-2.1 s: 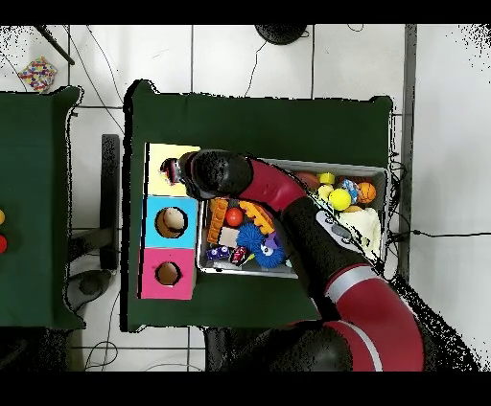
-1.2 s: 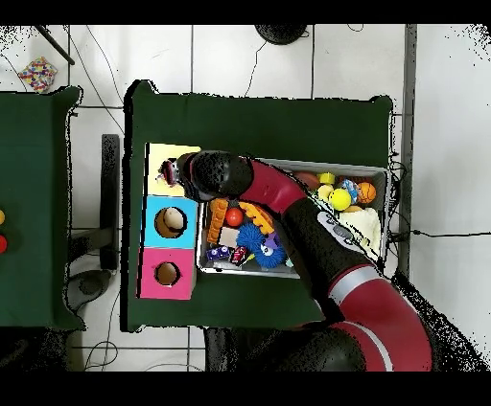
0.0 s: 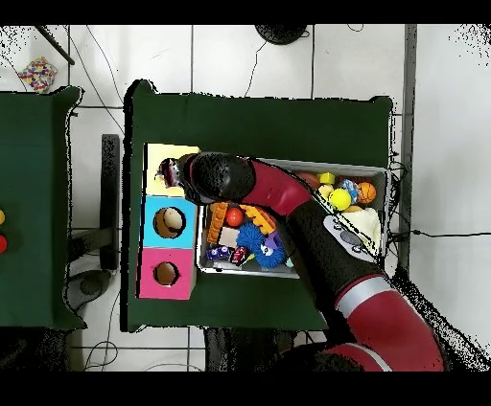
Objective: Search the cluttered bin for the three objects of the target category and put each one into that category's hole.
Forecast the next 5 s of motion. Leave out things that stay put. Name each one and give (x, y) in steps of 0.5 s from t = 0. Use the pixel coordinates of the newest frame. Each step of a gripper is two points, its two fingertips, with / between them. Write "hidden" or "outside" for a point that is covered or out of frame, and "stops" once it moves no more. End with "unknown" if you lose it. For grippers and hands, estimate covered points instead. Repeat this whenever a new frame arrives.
gripper: (168, 171)/(182, 168) (168, 168)/(183, 165) (169, 166)/(184, 163) (175, 188)/(190, 184) (176, 194)/(190, 191) (175, 192)/(190, 189) (178, 188)/(193, 185) stops

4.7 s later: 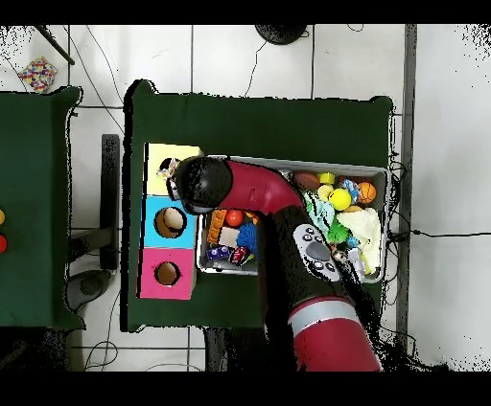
gripper: (181, 187)/(196, 183) (182, 188)/(197, 183) (183, 186)/(198, 183) (184, 183)/(199, 180) (195, 155)/(211, 154) (203, 148)/(218, 149) (206, 146)/(222, 147) (209, 136)/(226, 138) (203, 149)/(214, 150) (196, 151)/(196, 151) (180, 150)/(180, 150)

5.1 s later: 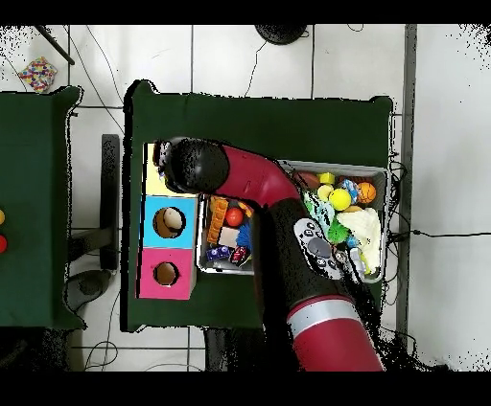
gripper: (177, 151)/(177, 151) (173, 156)/(173, 156) (166, 172)/(166, 172) (168, 175)/(168, 175) (175, 173)/(175, 173) (184, 170)/(184, 170) (183, 169)/(183, 169) (183, 166)/(183, 166) (183, 171)/(183, 171) (188, 172)/(188, 172) (203, 173)/(203, 173)

